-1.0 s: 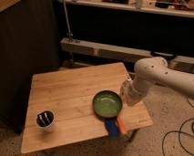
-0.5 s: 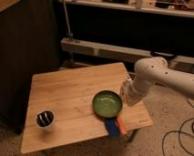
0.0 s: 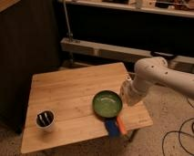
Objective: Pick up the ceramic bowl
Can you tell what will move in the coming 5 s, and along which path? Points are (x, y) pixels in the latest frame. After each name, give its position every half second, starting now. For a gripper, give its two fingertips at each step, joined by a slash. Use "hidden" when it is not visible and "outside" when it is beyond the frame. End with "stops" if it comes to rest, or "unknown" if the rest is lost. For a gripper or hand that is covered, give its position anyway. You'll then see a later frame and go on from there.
robot's right gripper: (125, 103)/(131, 102) (125, 103)/(131, 102) (125, 103)/(131, 102) (119, 99)/(125, 99) (118, 100)/(120, 100) (114, 103)/(127, 102) (114, 99)/(131, 99) (114, 101)/(131, 100) (112, 102)/(128, 102) (111, 102)/(127, 102) (108, 103)/(124, 102)

